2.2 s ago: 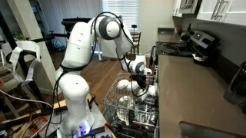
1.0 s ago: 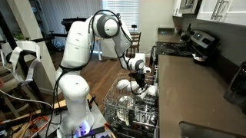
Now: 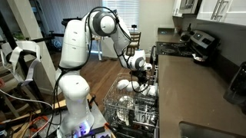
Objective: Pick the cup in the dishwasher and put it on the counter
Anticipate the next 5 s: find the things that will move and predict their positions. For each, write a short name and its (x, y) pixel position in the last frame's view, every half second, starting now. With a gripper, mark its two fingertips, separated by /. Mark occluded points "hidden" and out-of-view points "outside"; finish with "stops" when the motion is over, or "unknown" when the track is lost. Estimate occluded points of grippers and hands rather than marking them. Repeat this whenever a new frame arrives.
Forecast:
white mug: (145, 89) (144, 89) (145, 87) (146, 86) (146, 84) (146, 84) (147, 82) (149, 79) (152, 75) (154, 71) (156, 67)
gripper: (145, 86)/(143, 85) (144, 86)/(143, 85) (146, 84)/(144, 83) (146, 82)/(145, 82) (146, 81)/(145, 80) (146, 81)/(144, 81) (146, 79)/(145, 79) (148, 76)/(147, 76) (149, 71)/(147, 70) (150, 65)/(149, 65) (156, 62)/(154, 61)

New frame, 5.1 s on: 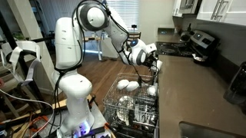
white mug: (157, 66) (159, 66) (161, 64) (163, 62) (163, 64) (165, 64) (168, 64) (171, 65) (171, 66) stops
gripper: (156, 61)/(155, 61) (158, 61)/(157, 60) (160, 59)/(158, 59) (163, 57)/(161, 56) (161, 60)/(160, 60) (162, 60)/(161, 60) (167, 59)/(166, 59) (169, 61)/(168, 60) (169, 61)/(168, 61) (168, 62)/(167, 62) (167, 63)/(166, 63)

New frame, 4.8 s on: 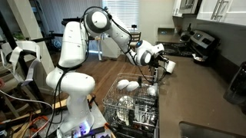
gripper: (168, 62)/(166, 62) (167, 63)/(165, 63) (166, 64)/(164, 64) (165, 65)/(164, 64) (165, 65)/(164, 65) (165, 65)/(164, 65) (165, 65)/(164, 65) (166, 66)/(163, 65) (165, 66)/(159, 64) (162, 67)/(155, 64) (161, 66)/(153, 64)

